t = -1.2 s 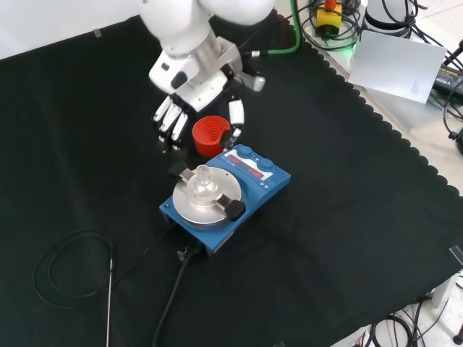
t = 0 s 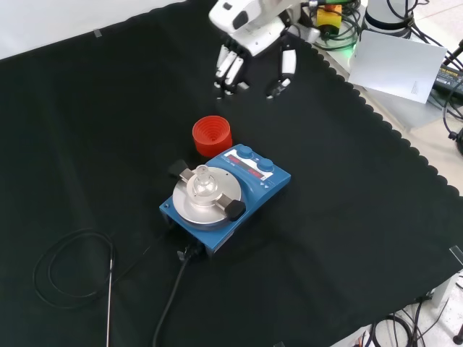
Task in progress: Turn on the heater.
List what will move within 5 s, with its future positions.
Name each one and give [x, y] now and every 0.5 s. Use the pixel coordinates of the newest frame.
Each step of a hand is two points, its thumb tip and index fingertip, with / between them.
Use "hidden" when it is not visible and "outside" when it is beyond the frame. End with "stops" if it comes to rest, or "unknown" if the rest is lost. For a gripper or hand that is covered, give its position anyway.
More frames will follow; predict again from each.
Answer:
white five-fingered robot hand: [269, 95]/[229, 93] [288, 90]/[248, 93] [292, 99]/[256, 105] [291, 101]/[260, 112] [288, 99]/[261, 115] [288, 102]/[259, 123] [290, 108]/[256, 133] [292, 114]/[253, 143] [295, 118]/[257, 149] [298, 120]/[263, 153] [298, 122]/[263, 155]

